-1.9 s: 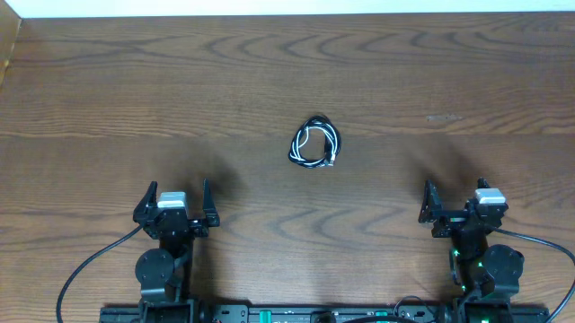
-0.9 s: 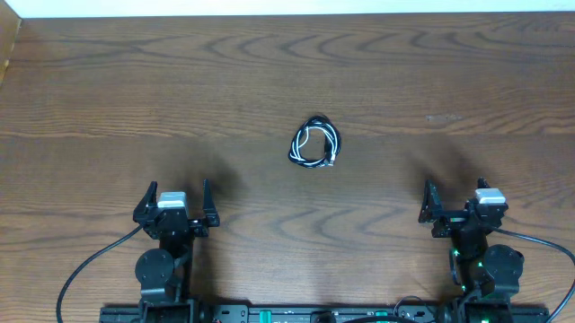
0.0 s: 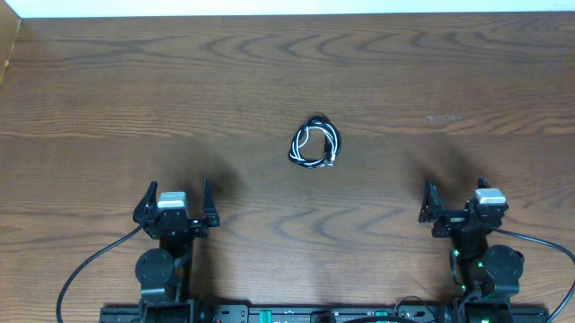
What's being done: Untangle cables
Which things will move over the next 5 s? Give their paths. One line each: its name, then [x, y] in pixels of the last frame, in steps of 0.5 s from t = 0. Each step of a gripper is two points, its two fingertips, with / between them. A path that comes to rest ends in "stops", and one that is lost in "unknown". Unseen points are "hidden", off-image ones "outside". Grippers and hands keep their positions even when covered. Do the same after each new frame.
black cable: [315, 141] [315, 141] [315, 141] [315, 141] [315, 141] [315, 141] [315, 141] [315, 141] [315, 141] [317, 141] [328, 134]
white cable: [315, 144] [315, 144] [315, 144] [315, 144] [315, 144] [315, 144] [315, 144] [315, 144] [315, 144] [317, 144] [328, 135]
robot's left gripper: [157, 183]/[205, 182] [163, 183]/[210, 183] [179, 143]/[225, 149] [237, 94]/[277, 102] [274, 122]/[307, 129] [274, 124]/[303, 129] [292, 130]/[314, 140] [305, 128]/[326, 140] [292, 128]/[312, 138] [298, 136]/[303, 139] [321, 112]/[325, 115]
robot's right gripper: [428, 180]/[476, 179] [427, 178]/[475, 176] [420, 147]/[468, 139] [401, 111]/[441, 102] [394, 110]/[431, 102] [394, 114]/[428, 109] [392, 123]/[427, 120] [393, 125]/[429, 122] [399, 122]/[438, 119] [400, 120]/[439, 117] [394, 114]/[431, 109]

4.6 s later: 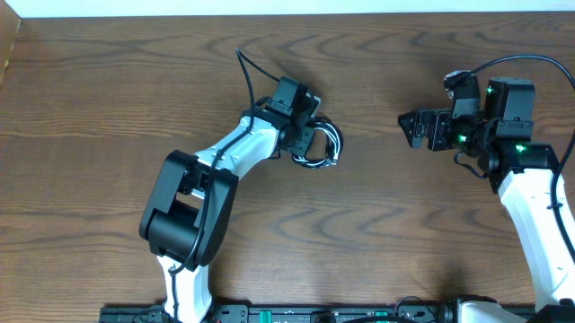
black cable: [319, 142] [330, 132] [334, 133] [326, 141] [324, 143] [324, 143] [324, 143] [324, 143] [324, 143] [331, 131] [339, 117]
white cable: [318, 144] [330, 133] [335, 135] [326, 142] [324, 144] [324, 144] [324, 144] [324, 144] [324, 144] [331, 131] [339, 116]
robot's left gripper: [300, 137]/[304, 139] [322, 109]/[326, 111] [330, 101]/[333, 103] [324, 99]/[329, 100] [317, 132]/[328, 135] [298, 140]/[310, 144] [301, 131]/[317, 140] [299, 133]/[314, 143] [299, 132]/[314, 142] [305, 136]/[307, 138] [315, 107]/[317, 108]
robot's right gripper: [399, 118]/[438, 115] [390, 113]/[427, 107] [376, 108]/[401, 106] [373, 113]/[395, 116] [394, 112]/[419, 120] [394, 115]/[420, 124] stops

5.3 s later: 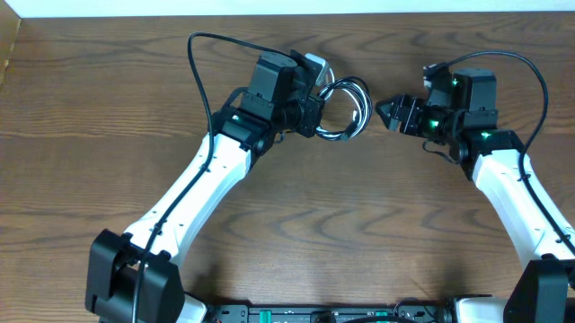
black cable: [344, 109] [333, 97] [322, 91] [326, 95] [333, 102] [336, 108] [339, 113] [317, 116] [304, 117] [311, 116] [313, 117]
white cable: [343, 107] [332, 95] [322, 90] [325, 95] [332, 101] [332, 107] [332, 113] [313, 113] [304, 112] [312, 111] [313, 111]
robot's left gripper: [320, 100]/[322, 101] [307, 90]/[309, 91] [307, 91]/[308, 92] [310, 93]/[311, 94] [322, 98]/[323, 99] [320, 98]/[321, 98] [313, 107]/[315, 108] [301, 105]/[302, 105] [303, 105]/[304, 106] [315, 102]/[316, 102] [317, 102]/[318, 102]
robot's right gripper: [376, 105]/[401, 111] [366, 96]/[387, 98] [352, 86]/[368, 80] [337, 88]/[350, 78] [335, 93]/[339, 92] [374, 98]/[377, 99] [395, 121]/[399, 122] [394, 111]/[418, 117] [352, 102]/[375, 101] [327, 115]/[346, 104] [319, 116]/[331, 105]

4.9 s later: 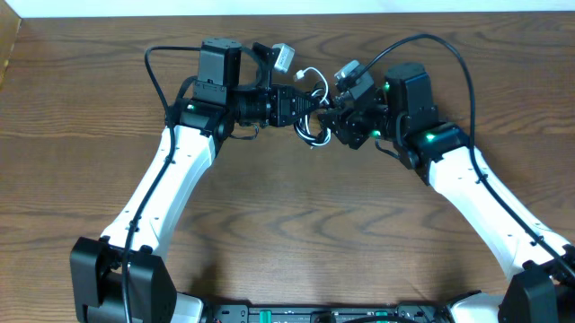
black cable: [313, 117] [313, 117] [311, 121] [312, 119] [314, 117] [303, 112] [308, 120] [307, 120] [299, 119] [290, 118] [290, 118]
white cable: [313, 111] [313, 111] [312, 106] [311, 106] [310, 106] [300, 105] [298, 113] [295, 115] [291, 113] stops
robot's left gripper: [316, 102]/[317, 102] [317, 102]/[318, 102] [316, 102]/[317, 102] [315, 100]/[316, 100] [311, 98]/[312, 98] [302, 93]/[304, 93] [296, 96]/[296, 94] [293, 94]/[293, 93] [286, 92]/[286, 91] [282, 91]/[283, 90] [288, 93]/[289, 91]
robot's right gripper: [319, 116]/[332, 105] [318, 114]/[329, 103] [322, 106]/[322, 106] [349, 93]/[349, 93] [398, 106]/[398, 106] [377, 102]/[380, 102] [369, 105]/[373, 105] [329, 104]/[340, 102] [312, 102]/[323, 105] [309, 103]/[318, 107] [305, 105]/[312, 108]

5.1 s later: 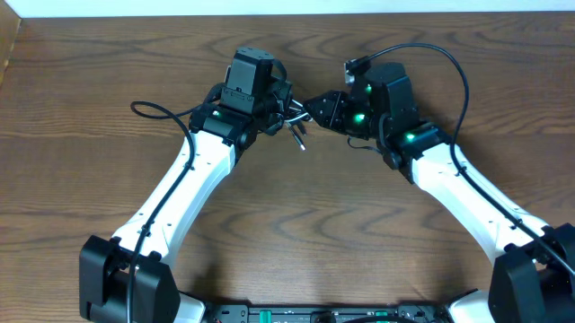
black cable: [290, 118] [287, 120] [287, 120] [290, 122] [291, 122] [293, 120] [295, 119] [298, 115] [315, 109] [339, 107] [351, 126]
white cable: [288, 113] [287, 118] [287, 120] [287, 119] [288, 121] [291, 120] [292, 119] [294, 115] [307, 110] [326, 113] [338, 130]
robot's left gripper: [288, 93]/[289, 91] [289, 94]/[290, 93] [289, 94]/[289, 93] [286, 93]/[287, 92] [289, 94]/[290, 92] [286, 93]/[287, 91] [286, 93]/[287, 91] [286, 93]/[287, 91] [282, 97]/[282, 95] [278, 96]/[279, 96] [273, 113]/[281, 112]
robot's right gripper: [304, 106]/[311, 109] [303, 112]/[308, 114] [305, 119]/[305, 119] [348, 135]/[348, 135] [336, 119]/[348, 123] [312, 124]/[320, 128] [308, 132]/[315, 135] [305, 121]/[313, 124] [321, 120]/[321, 120] [388, 103]/[388, 103] [387, 139]/[387, 139]

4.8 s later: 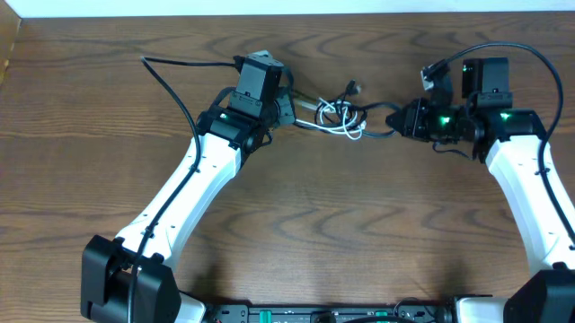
black cable: [347, 112] [357, 147] [365, 167] [368, 161] [373, 154] [378, 144] [383, 135] [381, 130] [387, 132] [376, 127] [380, 130]
white cable: [332, 119] [348, 146] [358, 160] [362, 154] [361, 146] [353, 137] [345, 128] [338, 135] [337, 148] [335, 146] [336, 138]
robot's left gripper: [274, 101]/[282, 99] [287, 138]/[302, 140] [323, 158]/[344, 176] [336, 150]/[353, 169] [351, 144]/[362, 155] [324, 127]/[325, 127] [314, 128]/[316, 129] [328, 128]/[329, 129] [336, 138]/[337, 138] [338, 128]/[339, 128] [336, 123]/[336, 123]
robot's right gripper: [388, 122]/[388, 122] [383, 158]/[383, 158] [377, 159]/[377, 159] [377, 156]/[377, 156] [376, 151]/[376, 151] [402, 127]/[402, 127] [462, 119]/[462, 119] [459, 121]/[462, 123] [408, 112]/[437, 121] [380, 111]/[397, 109] [361, 108]/[383, 102]

